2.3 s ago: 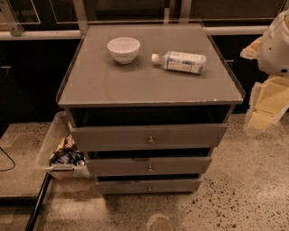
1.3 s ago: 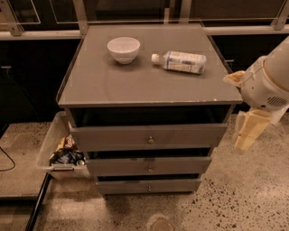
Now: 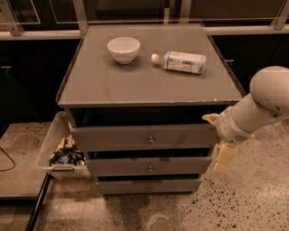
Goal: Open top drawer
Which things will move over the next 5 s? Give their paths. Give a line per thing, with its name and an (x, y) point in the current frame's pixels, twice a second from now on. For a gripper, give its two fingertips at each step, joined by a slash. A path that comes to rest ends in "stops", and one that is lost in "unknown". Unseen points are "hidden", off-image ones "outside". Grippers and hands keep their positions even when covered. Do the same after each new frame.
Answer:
grey top drawer with metal knob: (148, 112) (148, 112) (148, 112) (148, 112) (148, 112) (148, 112) (148, 112) (148, 112) (148, 113) (148, 117) (149, 118)
robot gripper with yellow fingers: (203, 117)/(218, 171) (197, 120)/(211, 173) (191, 122)/(204, 175) (188, 119)/(200, 171) (185, 116)/(196, 167) (184, 114)/(195, 163) (184, 114)/(194, 162) (183, 119)/(188, 151) (183, 122)/(184, 140) (185, 127)/(186, 143) (185, 128)/(186, 144)

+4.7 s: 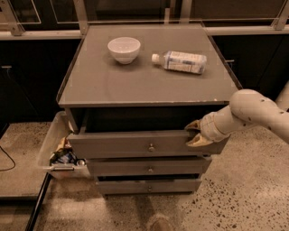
grey top drawer with metal knob: (149, 118) (149, 118) (149, 118) (149, 119) (149, 122) (149, 123) (149, 124) (149, 124) (149, 125) (149, 126) (149, 129)
robot gripper with yellow fingers: (185, 128)/(186, 144) (185, 128)/(186, 144) (185, 128)/(188, 149) (187, 129)/(190, 153) (189, 133)/(190, 150) (190, 134)/(191, 152) (190, 134)/(191, 152) (190, 133)/(192, 154) (191, 133)/(195, 161) (195, 132)/(200, 168) (197, 137)/(202, 169)

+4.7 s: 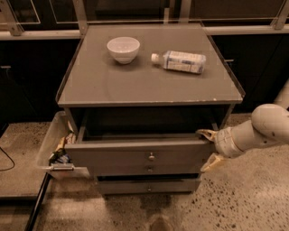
grey top drawer with metal knob: (149, 126) (149, 131) (149, 136) (150, 135) (150, 135) (150, 136) (150, 141) (150, 147) (150, 148) (150, 149) (151, 152)
robot gripper with yellow fingers: (196, 131)/(202, 170) (197, 140)/(202, 168) (198, 148)/(201, 166) (196, 132)/(208, 177) (198, 134)/(213, 183) (199, 143)/(211, 181) (201, 153)/(208, 178) (203, 159)/(208, 178) (204, 161)/(208, 179) (204, 161)/(209, 180) (205, 165)/(211, 185)

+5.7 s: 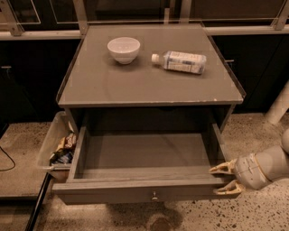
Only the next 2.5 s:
robot gripper with yellow fingers: (209, 171)/(214, 192) (208, 170)/(221, 202) (205, 162)/(238, 216) (207, 147)/(240, 208) (211, 125)/(246, 194) (211, 99)/(251, 171)

